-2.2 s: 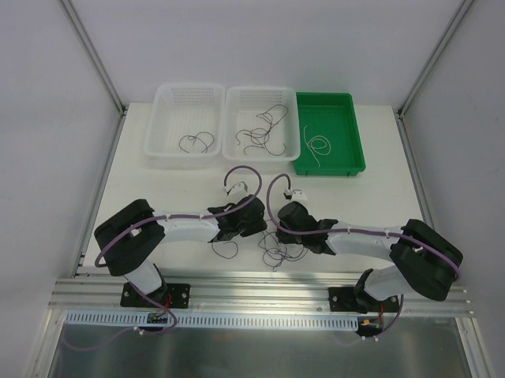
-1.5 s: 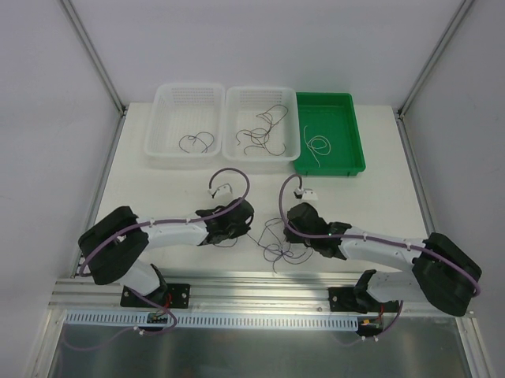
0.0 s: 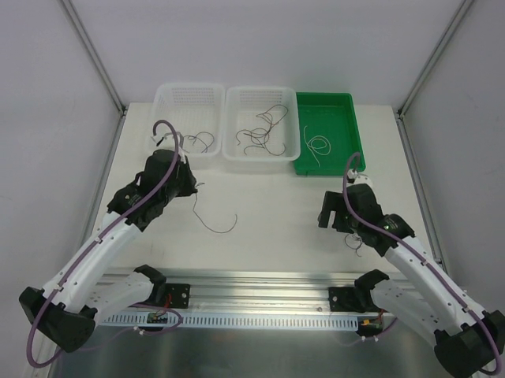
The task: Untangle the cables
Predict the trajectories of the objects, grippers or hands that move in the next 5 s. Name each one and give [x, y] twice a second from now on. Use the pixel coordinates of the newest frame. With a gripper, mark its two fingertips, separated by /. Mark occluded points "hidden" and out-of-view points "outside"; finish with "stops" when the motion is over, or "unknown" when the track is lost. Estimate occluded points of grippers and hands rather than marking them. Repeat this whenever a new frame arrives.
thin purple cable: [208, 209] [211, 147] [203, 130] [196, 134] stops
thin purple cable: [355, 236] [355, 236] [355, 236] [355, 236] [354, 233] [352, 229] [326, 231] [288, 235] [271, 235] [270, 235] [266, 227]
thin brown cable: [357, 234] [357, 234] [357, 234] [357, 234] [357, 234] [356, 233] [329, 234] [289, 239] [273, 241] stops
robot's left gripper: [194, 179]/[195, 179] [196, 114]/[197, 114] [189, 82]/[190, 82] [179, 118]/[206, 117] [172, 138]/[200, 133] [169, 201]/[196, 199] [170, 205]/[197, 204] [174, 206]/[200, 206] [182, 210]/[206, 210] [184, 213]/[208, 213] [184, 214]/[208, 213]
robot's right gripper: [320, 218]/[346, 221] [319, 219]/[345, 220] [321, 225]/[347, 226] [326, 227]/[353, 229] [336, 231]/[362, 241] [335, 231]/[355, 241] [322, 231]/[322, 231] [256, 249]/[261, 246] [262, 240]/[274, 231] [268, 244]/[275, 237] [265, 227]/[265, 227]

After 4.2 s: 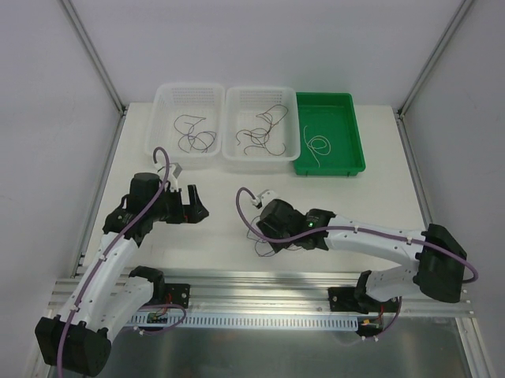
thin purple cable: [270, 235] [270, 235] [263, 222] [260, 221] [263, 218] [264, 219] [260, 216] [254, 216] [241, 217] [207, 204] [206, 209]
thin brown cable: [273, 241] [273, 241] [275, 238] [269, 242] [269, 243] [269, 243] [269, 243] [269, 243] [268, 243] [302, 238] [306, 235]
thin white cable: hidden hidden [273, 238] [273, 241] [273, 241] [273, 242] [271, 241] [269, 240] [262, 243] [262, 228] [255, 231]
robot's left gripper: [184, 211]/[208, 212] [184, 213]/[208, 213] [184, 214]/[208, 214] [194, 217]/[216, 217] [229, 230]/[250, 241] [255, 214]/[270, 226] [262, 208]/[262, 209] [254, 206]/[255, 206] [237, 194]/[238, 194] [192, 178]/[193, 178] [195, 188]/[196, 188]
robot's right gripper: [272, 242]/[283, 233] [270, 241]/[270, 240] [266, 209]/[266, 209] [286, 193]/[286, 193] [292, 189]/[292, 189] [291, 194]/[291, 194] [290, 209]/[310, 203] [268, 232]/[290, 225] [270, 238]/[275, 236] [311, 234]/[311, 234] [304, 231]/[319, 228]

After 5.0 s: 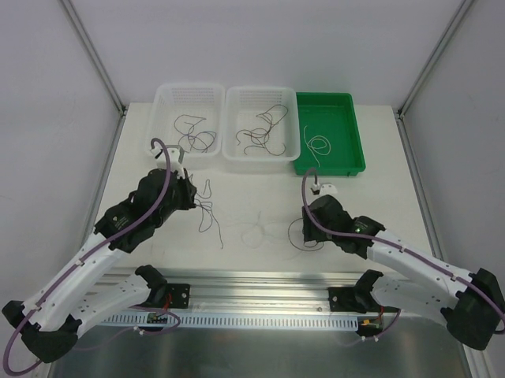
thin purple cable: [206, 209] [217, 218] [222, 223] [222, 224] [219, 224] [216, 216] [186, 229] [185, 224] [207, 223] [208, 187] [204, 134]
thin white cable: [255, 232] [254, 232] [254, 232] [254, 233] [253, 233] [270, 236] [319, 219] [298, 221] [293, 221] stops
robot's left gripper: [195, 188]/[196, 188] [214, 206]/[215, 206] [215, 210]/[215, 210] [214, 210]/[215, 210] [212, 210]/[213, 210] [189, 208]/[190, 208] [168, 207]/[169, 206] [174, 200]/[175, 200] [195, 193]/[196, 193] [205, 158]/[206, 158] [183, 75]/[184, 75]
robot's right gripper: [304, 231]/[319, 228] [260, 233]/[275, 221] [237, 234]/[248, 220] [228, 234]/[237, 220] [228, 229]/[229, 228] [267, 215]/[267, 215] [320, 201]/[320, 201] [305, 221]/[317, 218] [262, 234]/[275, 224] [276, 226]/[300, 213] [300, 232]/[326, 223]

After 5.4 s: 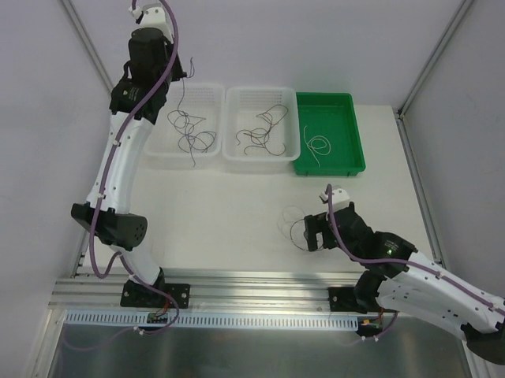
thin purple cable: [183, 115] [189, 132] [186, 139] stops
thin brown cable: [309, 236] [309, 236] [309, 236] [309, 237] [283, 235] [272, 233] [271, 233] [270, 234] [267, 234] stops
thin white cable: [293, 221] [293, 221] [293, 221] [293, 223] [268, 232] [259, 234] [258, 234] [258, 234] [255, 235] [253, 236] [251, 238]
robot's left gripper: [174, 60]/[175, 60] [180, 109]/[186, 108] [173, 129]/[200, 122] [190, 199]/[215, 197] [194, 225]/[216, 223] [199, 229]/[222, 227] [234, 220]/[261, 225] [253, 222]/[274, 227] [253, 227]/[254, 227] [250, 226]/[251, 226] [247, 228]/[248, 229]
robot's right gripper: [305, 233]/[332, 224] [307, 237]/[334, 228] [313, 238]/[341, 233] [303, 232]/[327, 231] [274, 233]/[287, 229] [257, 232]/[278, 222] [292, 223]/[321, 218] [308, 228]/[336, 228] [286, 233]/[309, 231] [269, 231]/[281, 226] [259, 232]/[267, 228]

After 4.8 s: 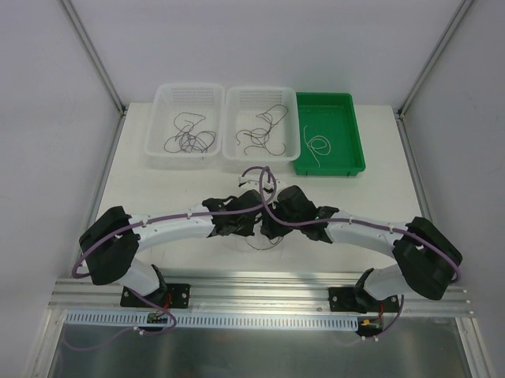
thin brown cable: [265, 235] [269, 230] [281, 219] [311, 214] [336, 206] [293, 152] [277, 124] [264, 136] stops
thin white cable: [252, 237] [242, 237] [221, 236] [217, 235] [219, 233] stops
robot's left gripper: [249, 228]/[249, 228] [246, 229]/[247, 229] [216, 226]/[217, 226] [199, 223]/[200, 223] [204, 228]/[205, 228] [215, 234]/[224, 233] [210, 229]/[234, 229] [208, 230]/[233, 230] [198, 231]/[224, 229] [184, 238]/[210, 233] [184, 240]/[210, 234]
robot's right gripper: [261, 231]/[270, 226] [262, 231]/[263, 230] [309, 199]/[309, 199] [365, 184]/[365, 184] [334, 174]/[334, 174] [307, 90]/[307, 90] [277, 63]/[277, 63] [259, 123]/[277, 118] [256, 166]/[277, 158] [239, 229]/[253, 219] [237, 233]/[248, 225]

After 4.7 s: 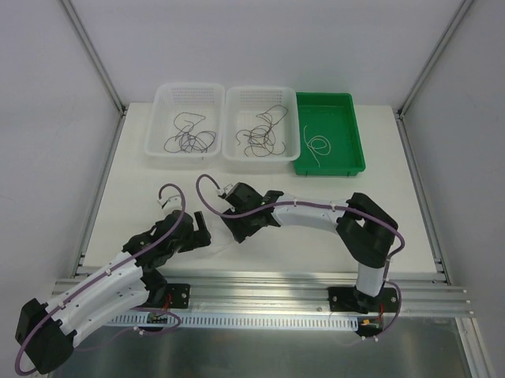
thin white cable: [222, 235] [222, 235] [223, 235] [223, 235] [229, 229] [246, 233] [255, 229] [248, 199] [257, 235] [262, 252] [261, 252]
robot's left gripper: [184, 240]/[209, 235] [184, 240]/[210, 235] [189, 243]/[214, 238] [202, 237]/[219, 234] [210, 234]/[220, 232] [210, 233]/[220, 231] [213, 231]/[214, 231] [194, 188]/[195, 188] [224, 225]/[225, 225] [223, 230]/[224, 230] [222, 230]/[223, 230]
robot's right gripper: [236, 238]/[249, 228] [239, 230]/[247, 225] [245, 228]/[245, 228] [252, 222]/[252, 222] [276, 215]/[276, 215] [330, 198]/[330, 198] [367, 201]/[367, 201] [365, 199]/[365, 199] [316, 216]/[330, 214] [268, 230]/[280, 224] [257, 235]/[259, 234]

